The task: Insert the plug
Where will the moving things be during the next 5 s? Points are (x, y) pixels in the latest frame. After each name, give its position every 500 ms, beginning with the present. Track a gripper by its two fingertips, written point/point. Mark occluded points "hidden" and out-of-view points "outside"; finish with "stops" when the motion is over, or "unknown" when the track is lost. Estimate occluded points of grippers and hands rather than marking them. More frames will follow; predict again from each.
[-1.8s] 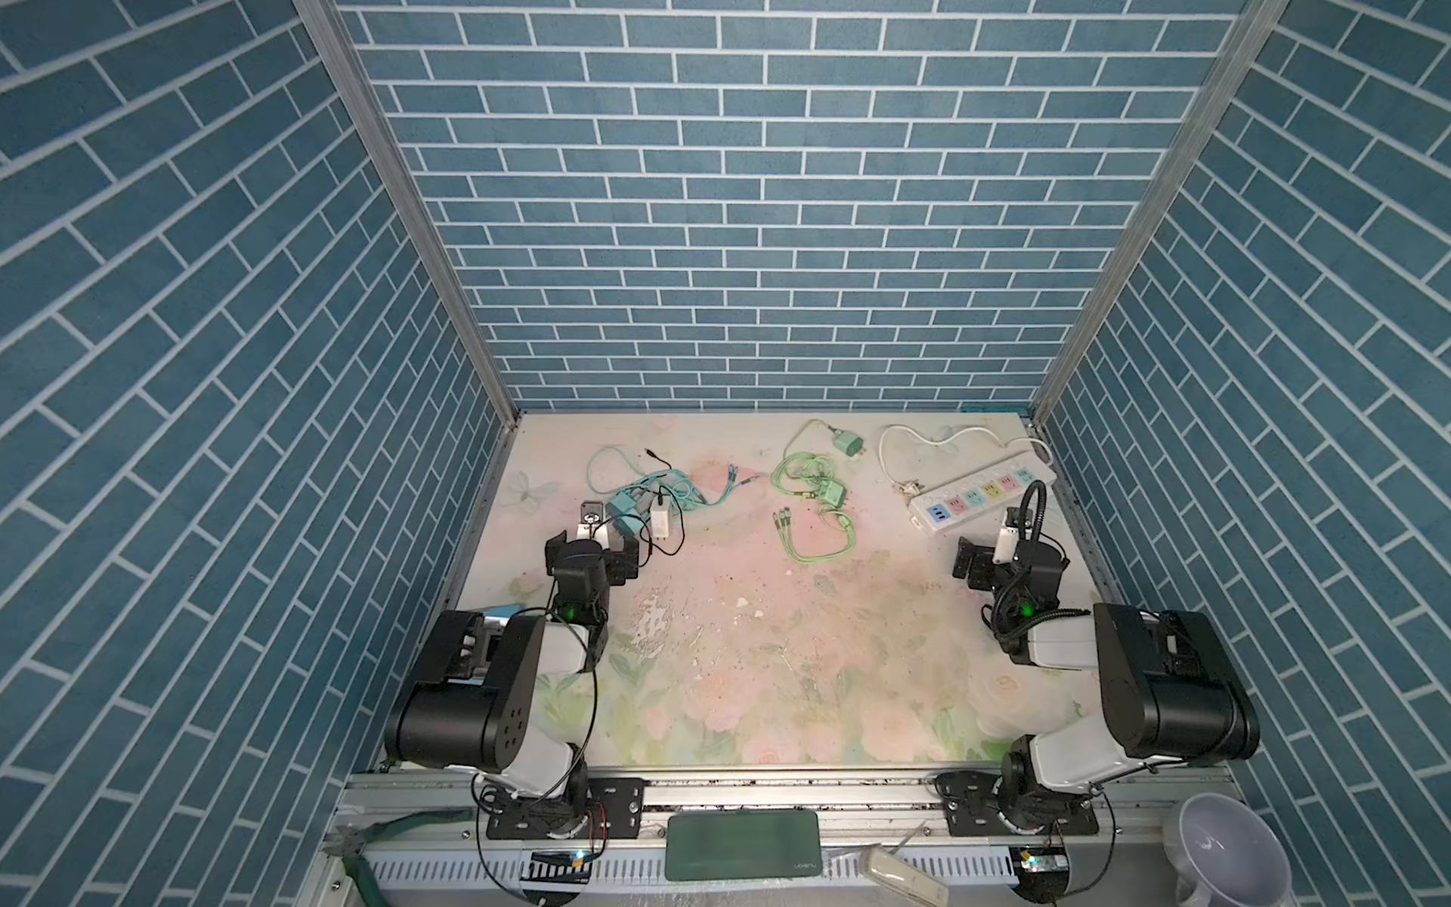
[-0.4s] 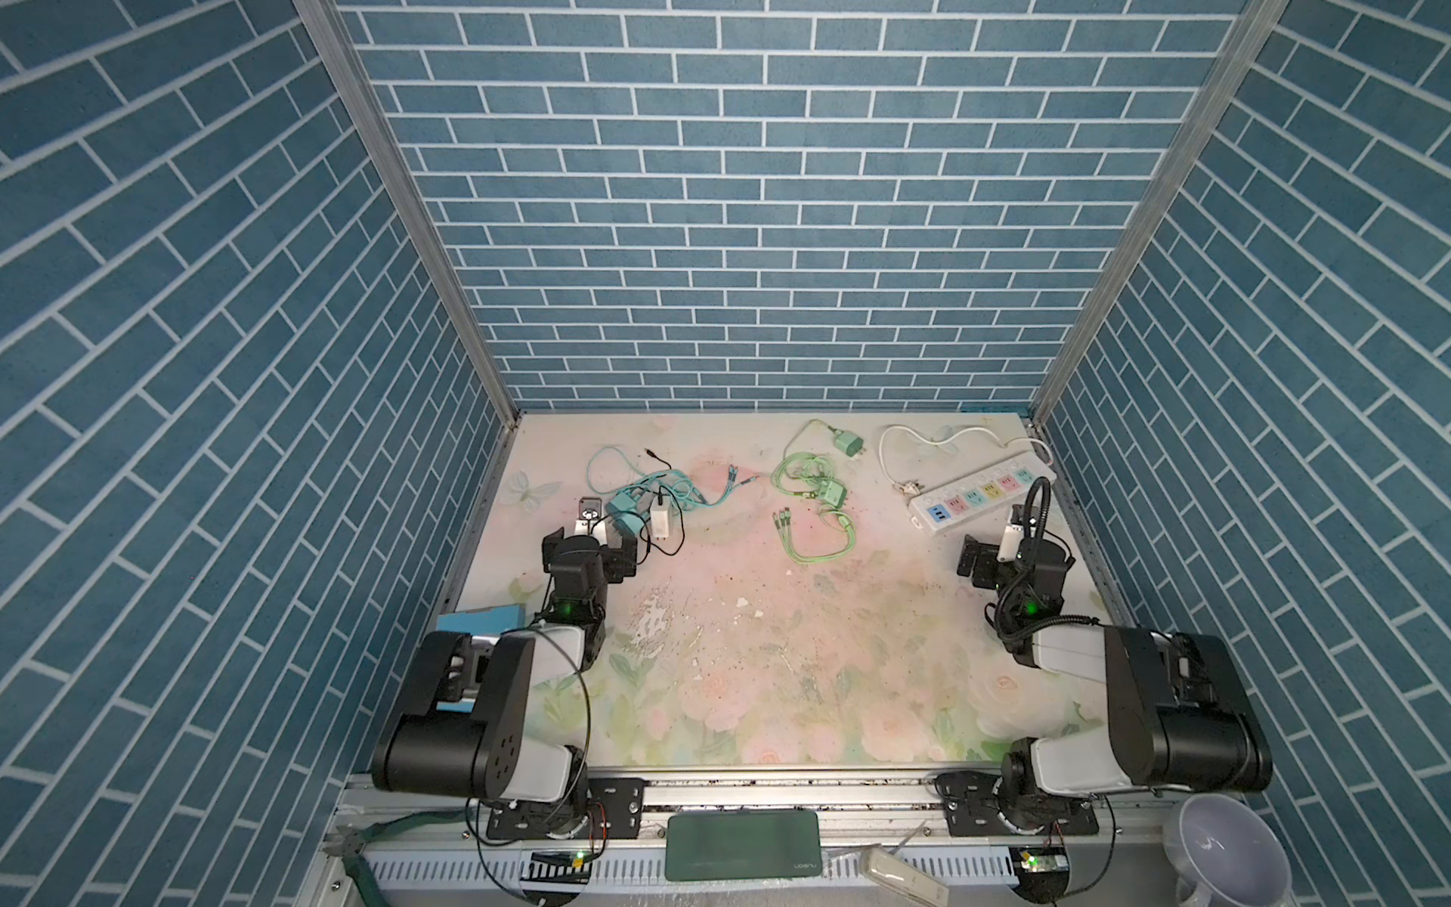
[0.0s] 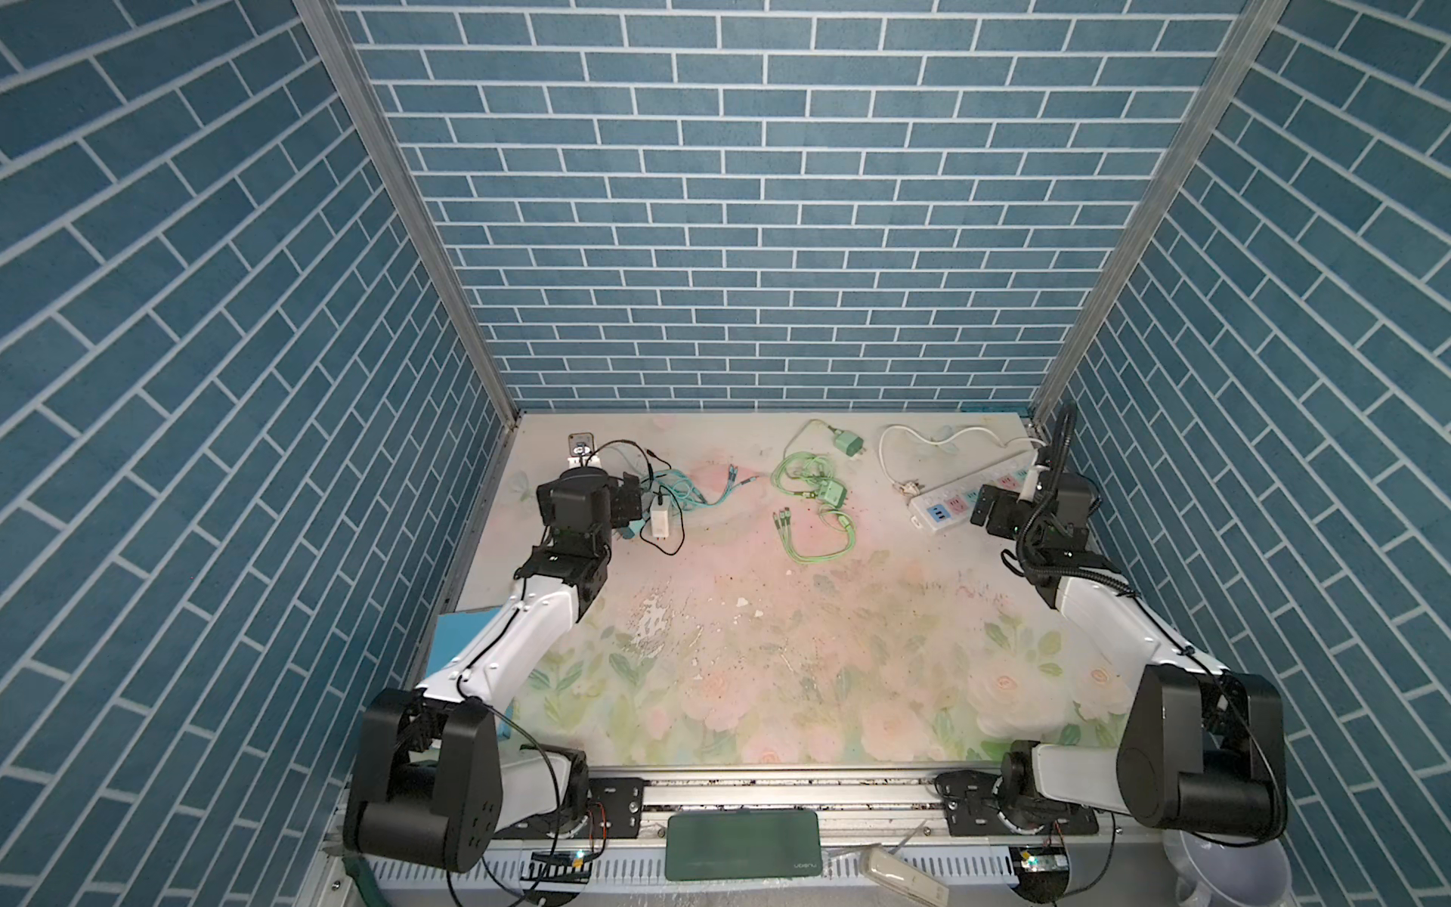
white power strip: (979, 492) (979, 492) (979, 492) (978, 491) (962, 497) (926, 514) (889, 531) (884, 533) stops
robot's left gripper: (562, 482)/(622, 477) (617, 502)/(675, 502) (621, 510)/(680, 508) (621, 512)/(681, 511) (621, 511)/(680, 510) (617, 511)/(677, 510) (624, 522)/(683, 521) (635, 530)/(693, 528) (688, 545)/(743, 545) (764, 544)/(816, 544) (777, 549)/(827, 547)
robot's right gripper: (981, 492)/(1037, 506) (968, 490)/(1018, 511) (954, 488)/(999, 513) (953, 484)/(992, 515) (950, 474)/(986, 506) (925, 489)/(955, 517) (870, 517)/(896, 550) (859, 512)/(893, 550) (915, 496)/(959, 521) (913, 459)/(951, 473) (902, 470)/(937, 486)

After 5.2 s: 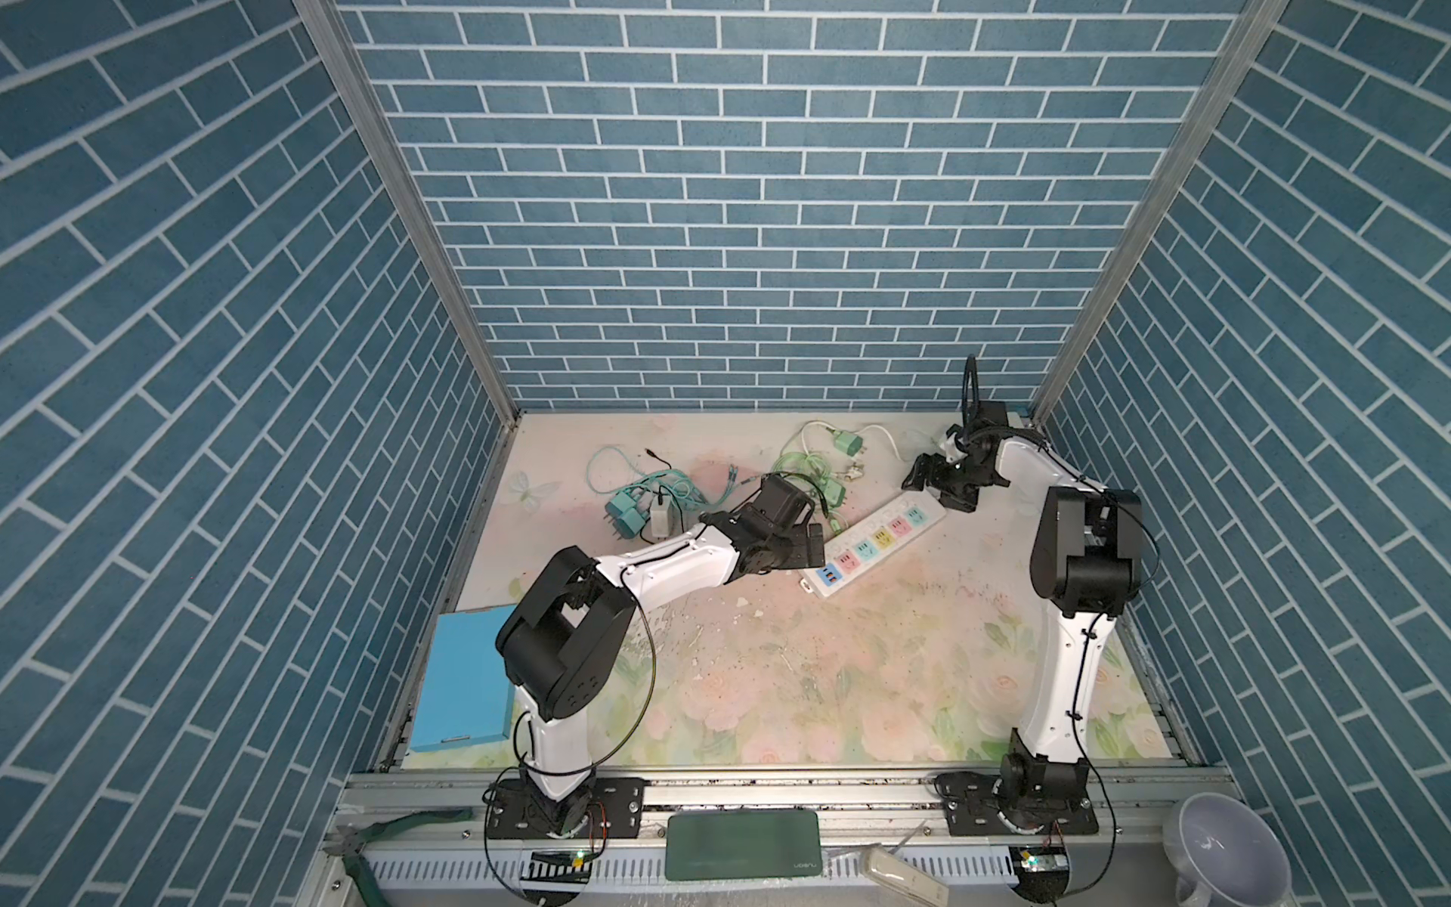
white power strip: (875, 542) (830, 555) (800, 561) (794, 578) (790, 591) stops
robot's left gripper: (769, 550)/(820, 547) (723, 567)/(773, 559) (705, 568)/(753, 558) (710, 576)/(755, 566) (701, 609)/(751, 600) (672, 561)/(726, 550) (635, 532)/(681, 522) (636, 526)/(670, 520) (641, 521)/(671, 516) stops
robot's right gripper: (901, 486)/(934, 502) (861, 555)/(899, 565) (847, 561)/(884, 572) (846, 577)/(883, 586) (835, 594)/(876, 602) (847, 553)/(890, 564) (850, 520)/(892, 527) stops

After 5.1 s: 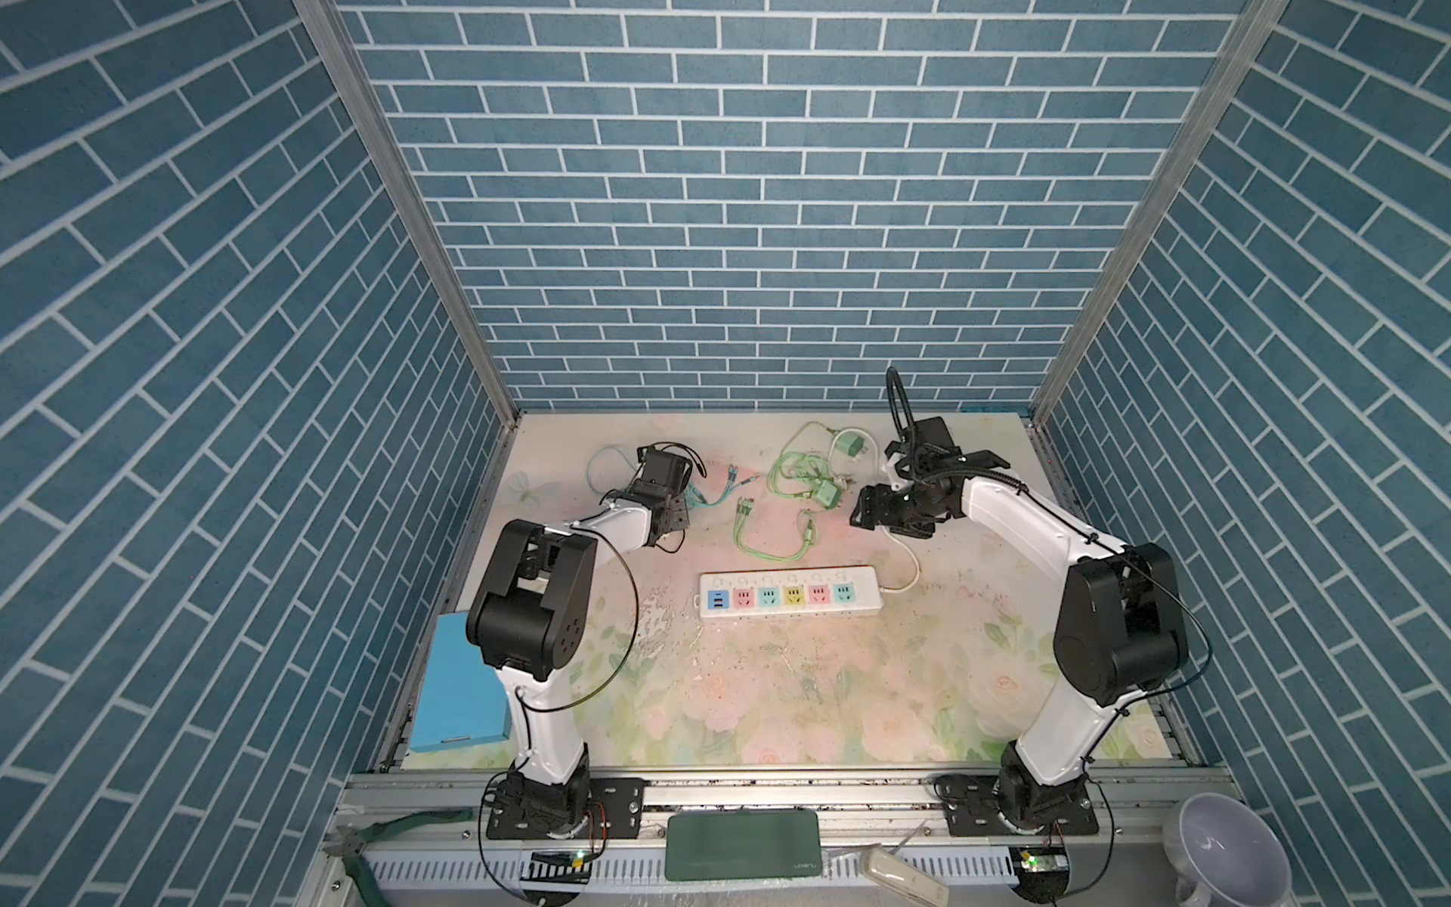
white charger plug with black cable: hidden hidden hidden (717, 483) (726, 508) (735, 532) (734, 538) (731, 542) (730, 542) (738, 546) (749, 547)
robot's left gripper: (648, 514)/(670, 510) (651, 515)/(668, 512) (641, 500)/(659, 498) (724, 452)/(742, 456) (773, 473)/(788, 481) (739, 516)/(754, 525) (731, 518)/(745, 527) (727, 519)/(742, 526) (721, 520)/(737, 526) (735, 534)/(749, 542) (751, 535)/(763, 548)
robot's right gripper: (853, 521)/(889, 528) (853, 522)/(890, 529) (859, 526)/(896, 531) (885, 520)/(925, 525) (883, 527)/(918, 530) (819, 550)/(847, 544) (777, 534)/(793, 519) (747, 544)/(766, 524) (749, 540)/(769, 519) (760, 553)/(781, 530) (768, 564)/(784, 540)

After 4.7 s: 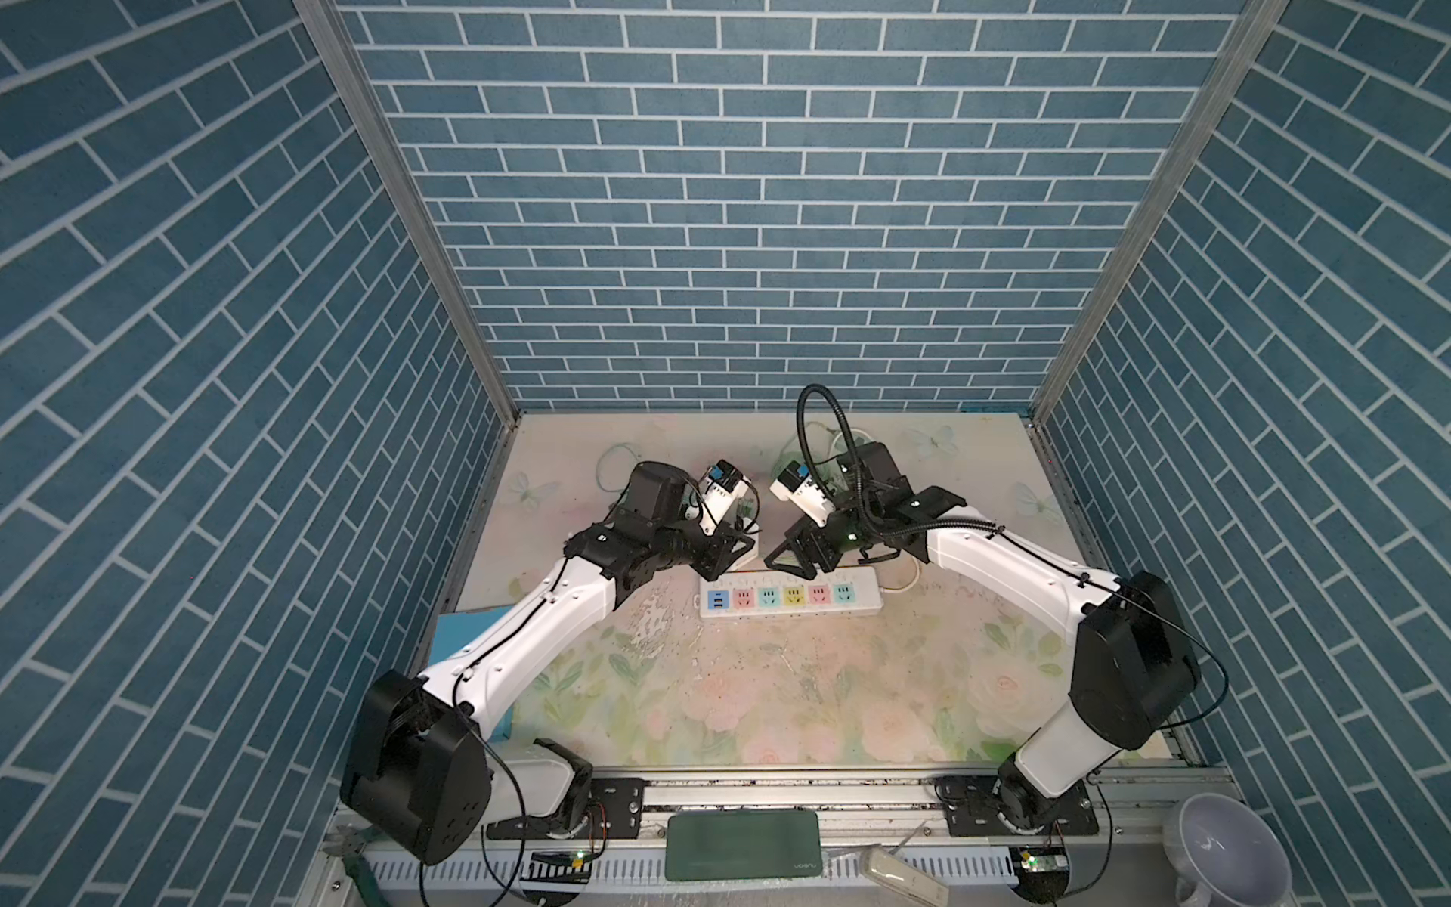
robot's left gripper: (739, 533)/(753, 543) (756, 537)/(766, 551) (757, 541)/(766, 555) (759, 540)/(766, 555) (759, 539)/(767, 553) (760, 536)/(768, 549) (758, 537)/(766, 550) (761, 534)/(769, 547) (765, 527)/(772, 540) stops

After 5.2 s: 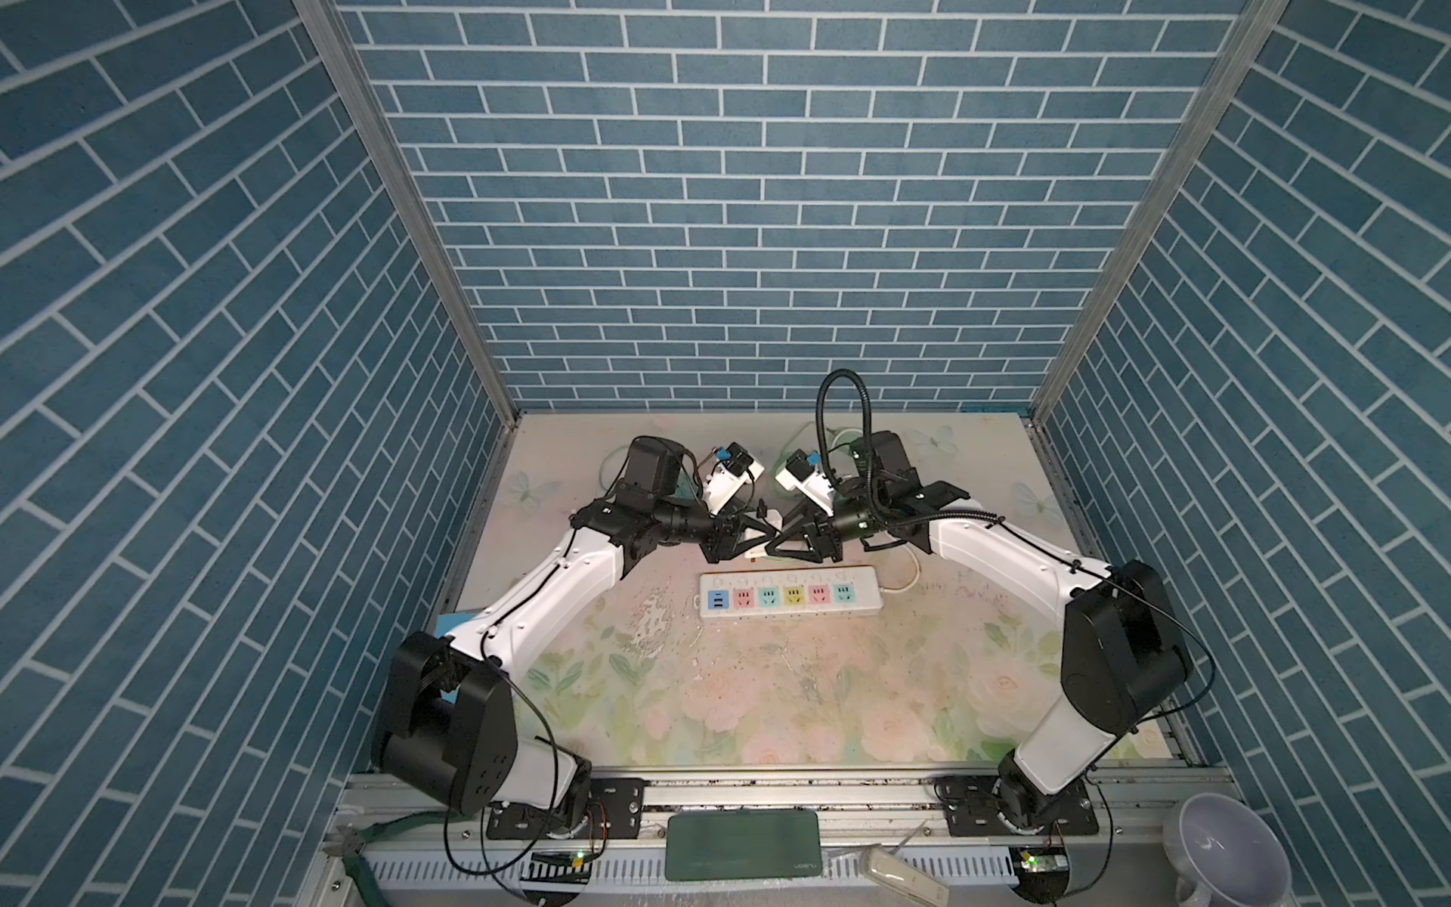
white charger plug with black cable: (764, 533) (762, 524) (773, 501) (828, 483) (851, 480) (872, 444) (913, 347) (922, 324) (937, 283) (929, 361) (887, 465)
robot's left gripper: (767, 522)/(776, 535) (753, 498)/(773, 522) (738, 493)/(764, 521) (727, 495)/(758, 521) (732, 503)/(763, 528) (741, 517)/(770, 539) (736, 505)/(765, 525) (731, 502)/(760, 521) (727, 494)/(757, 514) (726, 497)/(756, 516) (719, 504)/(750, 522)
robot's right gripper: (765, 549)/(767, 536) (763, 533)/(767, 525) (784, 514)/(791, 506) (836, 500)/(848, 494) (857, 498)/(870, 494) (869, 461)/(883, 457) (915, 352)/(933, 351) (914, 345)/(932, 344) (945, 270)/(964, 270) (908, 389)/(924, 389) (877, 474)/(893, 474)

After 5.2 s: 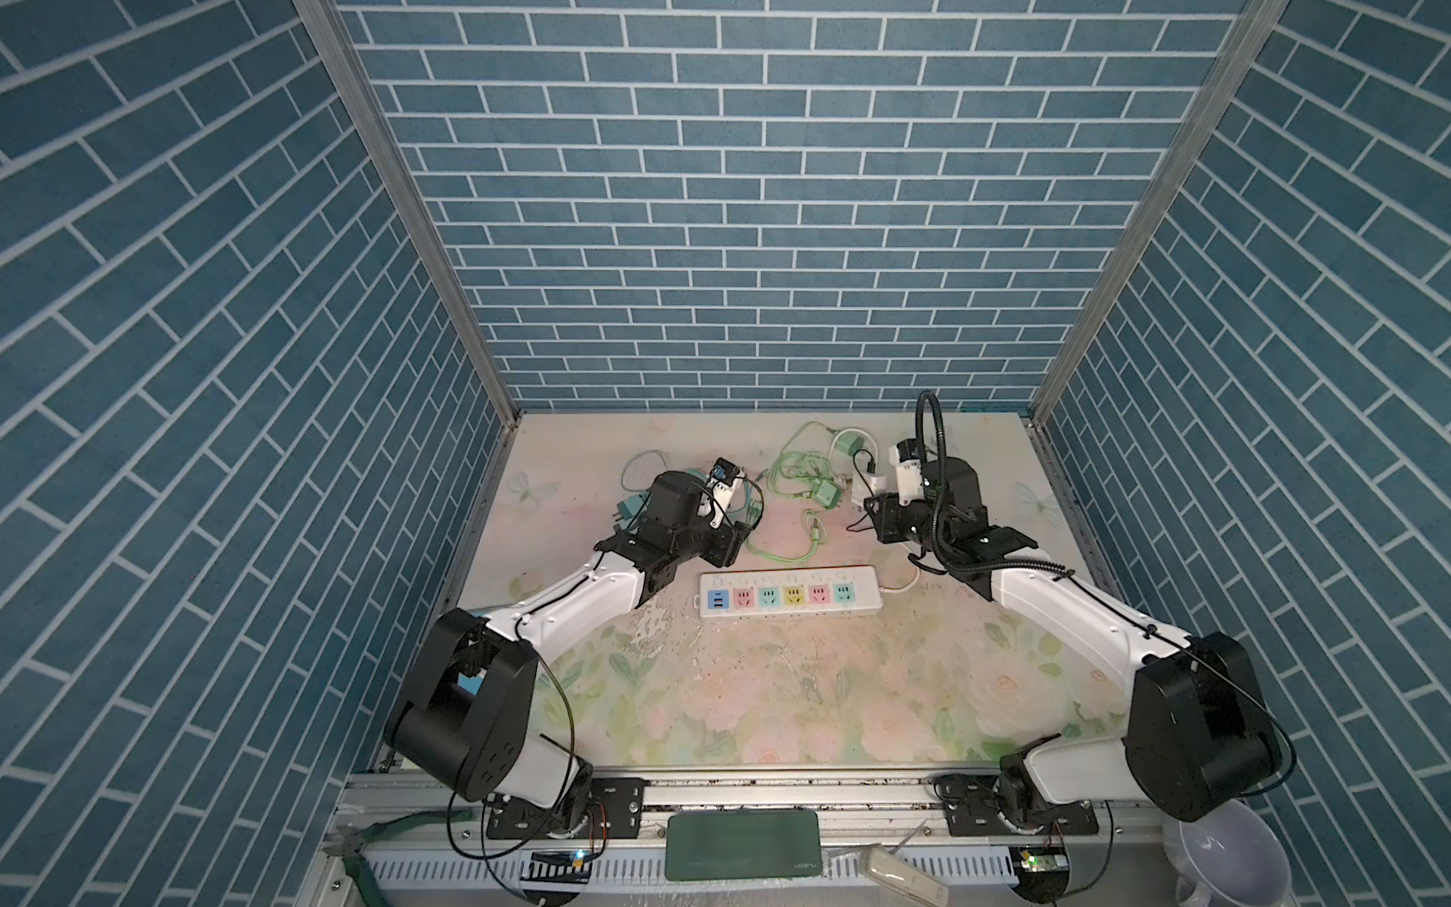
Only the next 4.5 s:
white charger plug with black cable: (866, 490) (855, 519) (852, 540) stops
robot's left gripper: (719, 511)/(749, 529) (727, 516)/(757, 534) (751, 523)/(779, 543) (794, 536)/(815, 558) (812, 529)/(831, 551) (800, 540)/(820, 562) (812, 543)/(831, 565) (832, 535)/(847, 558) (847, 539)/(857, 558) (847, 536)/(854, 551)
robot's right gripper: (866, 501)/(881, 499) (860, 535)/(874, 532) (853, 563)/(866, 559) (848, 567)/(861, 562) (847, 567)/(860, 561) (855, 579)/(868, 574) (855, 574)/(868, 569) stops

